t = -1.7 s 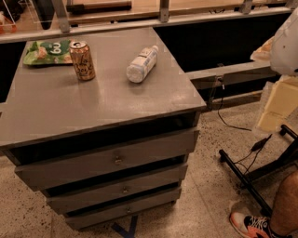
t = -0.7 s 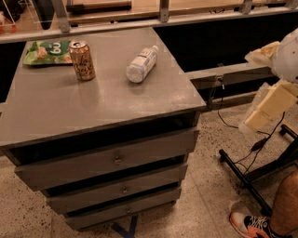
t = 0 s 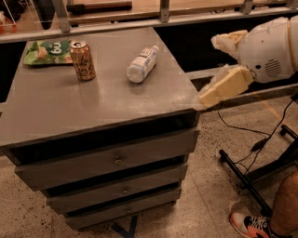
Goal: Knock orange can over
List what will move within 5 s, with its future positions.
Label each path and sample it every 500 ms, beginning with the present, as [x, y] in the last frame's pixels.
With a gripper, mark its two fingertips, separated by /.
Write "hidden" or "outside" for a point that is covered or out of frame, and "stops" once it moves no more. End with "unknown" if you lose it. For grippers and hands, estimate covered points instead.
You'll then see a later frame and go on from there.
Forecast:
robot gripper: [196, 104]/[213, 41] [156, 89]/[180, 33] [136, 85]/[164, 33] [125, 87]/[157, 35] [115, 89]/[151, 38] [109, 90]/[145, 43] [104, 91]/[140, 48] [100, 91]/[132, 51] [93, 88]/[122, 49] [86, 83]/[113, 46] [79, 79]/[104, 43]

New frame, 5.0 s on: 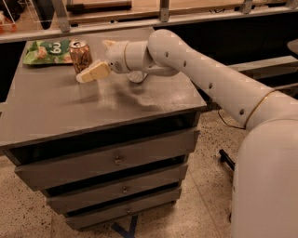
orange soda can: [82, 61] [82, 61] [82, 61] [81, 60] [75, 52] [77, 37] [83, 39] [90, 48] [94, 56] [93, 64] [93, 72]
robot gripper: [79, 79]/[104, 43] [74, 77]/[98, 45] [68, 75]/[91, 47] [68, 66]/[77, 53] [64, 58]/[71, 47] [68, 47]/[74, 38] [79, 52]/[83, 41] [91, 63]/[92, 50] [96, 71]/[96, 57] [96, 78]/[96, 64] [96, 86]/[95, 71]

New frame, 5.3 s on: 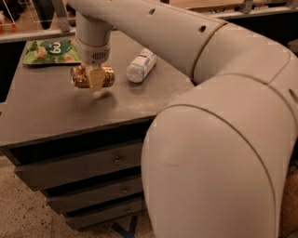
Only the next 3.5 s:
orange soda can: [92, 77] [93, 80] [93, 81] [92, 83] [88, 88] stops
robot gripper: [96, 91]/[95, 76] [96, 93]/[95, 79] [96, 95]/[95, 80] [97, 96]/[95, 78] [99, 103]/[95, 71] [99, 102]/[96, 70] [100, 102]/[99, 70] [102, 99]/[105, 68]

